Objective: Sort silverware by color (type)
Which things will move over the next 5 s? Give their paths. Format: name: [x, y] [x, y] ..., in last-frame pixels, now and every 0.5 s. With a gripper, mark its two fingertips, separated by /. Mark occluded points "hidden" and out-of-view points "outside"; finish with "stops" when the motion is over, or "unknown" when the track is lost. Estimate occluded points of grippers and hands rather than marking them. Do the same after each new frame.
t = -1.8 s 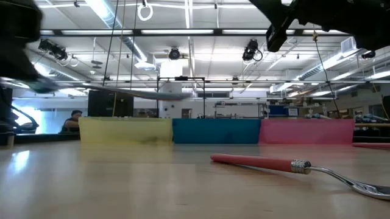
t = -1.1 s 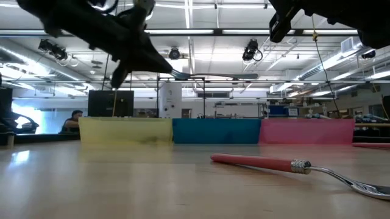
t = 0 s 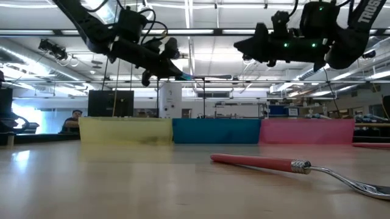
blue-grey fork: [205, 77] [203, 97] [203, 117] hidden hidden hidden hidden hidden hidden hidden hidden
robot's left gripper: [182, 73]/[182, 73] [199, 94]/[199, 94] [196, 112]/[196, 111] [189, 120]/[191, 119] [188, 116]/[191, 114] [192, 106]/[195, 103] [207, 75]/[209, 71] [206, 16]/[206, 10] outside outside outside
robot's right gripper: [234, 44]/[238, 48] [236, 61]/[240, 64] [237, 67]/[241, 69] [237, 66]/[241, 69] [237, 67]/[241, 69] [237, 67]/[241, 69] [234, 65]/[238, 67] [231, 53]/[232, 56] [231, 48]/[231, 52] [233, 46]/[231, 51] [240, 27]/[233, 34]

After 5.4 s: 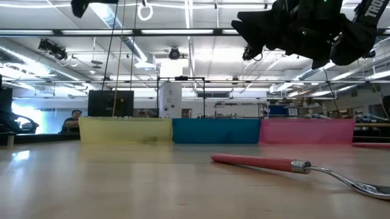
robot's left gripper: [118, 1]/outside [108, 27]/[107, 20] [103, 42]/[99, 35] [103, 44]/[99, 38] [103, 44]/[99, 39] [103, 45]/[99, 39] [102, 49]/[99, 43] [102, 52]/[98, 46] [101, 54]/[98, 48] stops
robot's right gripper: [239, 15]/[233, 23] [235, 27]/[230, 34] [234, 37]/[229, 44] [236, 36]/[230, 43] [248, 25]/[240, 35] outside/[249, 3] outside outside outside outside outside

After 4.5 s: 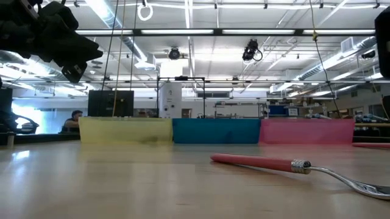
pink-handled fork: [305, 170] [302, 169] [293, 159] [273, 144] [226, 108] [226, 50] [250, 52] [278, 74] [305, 105] [313, 117] [299, 123]
robot's left gripper: [102, 54]/[98, 48] [101, 55]/[98, 49] [100, 59]/[97, 53] [100, 59]/[97, 53] [100, 59]/[97, 53] [100, 59]/[97, 53] [104, 42]/[100, 36] [110, 12]/[107, 6] [116, 24]/[117, 20] [120, 35]/[121, 31] [121, 36]/[121, 33]
robot's right gripper: outside outside outside [362, 131]/[356, 129] [299, 93]/[299, 93] [258, 35]/[258, 35] [266, 30]/[266, 30] [295, 66]/[295, 66] [314, 92]/[315, 92] [317, 109]/[317, 109] [300, 116]/[301, 115]

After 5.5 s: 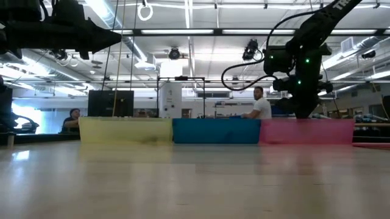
robot's left gripper: [121, 39]/[122, 37] [121, 40]/[122, 37] [121, 40]/[122, 37] [122, 37]/[122, 33] [134, 29]/[133, 24] [146, 22]/[145, 17] [154, 26]/[153, 21] [150, 3]/outside outside [147, 0]/outside [147, 2]/outside
robot's right gripper: [300, 122]/[303, 121] [288, 120]/[294, 117] [286, 113]/[292, 111] [289, 102]/[294, 103] [310, 64]/[313, 70] outside outside outside outside outside outside

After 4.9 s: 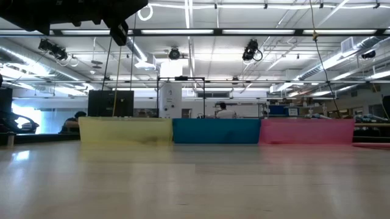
dark metal fork: hidden hidden hidden hidden [315, 98] [254, 86] [232, 74] [219, 62] [207, 50] [204, 46] [203, 45]
robot's left gripper: [147, 1]/outside [147, 2]/outside [147, 2]/outside [147, 2]/outside [147, 2]/outside [155, 33]/[155, 28] [157, 49]/[159, 46] [168, 56]/[169, 54] [171, 51]/[172, 48] [174, 46]/[175, 42] [178, 43]/[178, 40]
robot's right gripper: outside outside outside outside [325, 103]/[325, 103] [256, 90]/[257, 90] [221, 71]/[221, 71] [213, 59]/[213, 59] [204, 49]/[204, 50] [203, 48]/[203, 48] [202, 46]/[202, 46]

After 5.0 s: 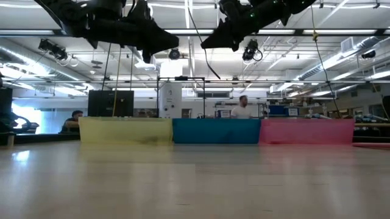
dark metal fork: [203, 45] [199, 52] [196, 59] [197, 56] [197, 52] [197, 52] [199, 54] [197, 56] [183, 69] [149, 92] [141, 105]
robot's left gripper: [178, 43]/[178, 40] [182, 49]/[182, 47] [185, 50]/[186, 48] [184, 54]/[186, 49] [184, 44]/[188, 37] [200, 44]/[205, 37] [202, 51]/[204, 48] [203, 50]/[203, 50] [190, 67]/[190, 67] [156, 91]/[156, 91] [144, 100]/[144, 100]
robot's right gripper: [202, 46]/[202, 46] [199, 58]/[199, 58] [195, 61]/[195, 61] [197, 63]/[198, 63] [197, 54]/[197, 54] [196, 54]/[197, 54] [197, 56]/[197, 56] [197, 56]/[198, 56] [199, 58]/[203, 59] [201, 63]/[205, 63] [201, 63]/[205, 64]

